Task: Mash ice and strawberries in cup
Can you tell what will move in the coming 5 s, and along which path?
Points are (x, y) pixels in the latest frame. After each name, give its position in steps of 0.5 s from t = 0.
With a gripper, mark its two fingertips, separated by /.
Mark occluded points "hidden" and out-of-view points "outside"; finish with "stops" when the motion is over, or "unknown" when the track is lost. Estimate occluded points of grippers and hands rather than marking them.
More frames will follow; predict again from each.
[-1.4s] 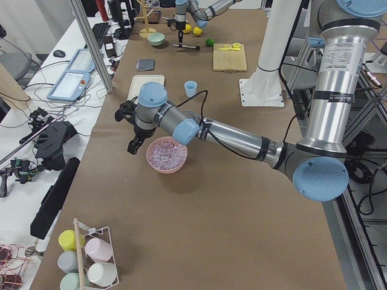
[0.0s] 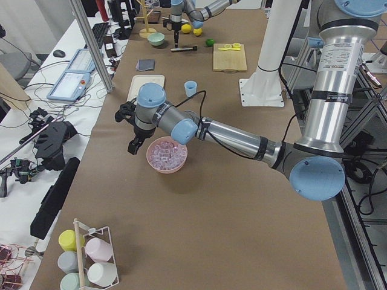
robot's left gripper: (134, 153)/(147, 138) (134, 151)/(146, 136) (128, 147)/(140, 132) (124, 152)/(134, 136) (120, 165)/(127, 148) (120, 179)/(125, 162) (123, 180)/(126, 163) (125, 185)/(127, 168) (124, 190)/(126, 172) (129, 188)/(132, 169) (135, 191)/(138, 171)
robot's right gripper: (174, 46)/(174, 43) (171, 38)/(171, 34) (169, 23)/(170, 21) (170, 13)/(172, 11) (172, 12)/(173, 9) (176, 14)/(177, 10) stops

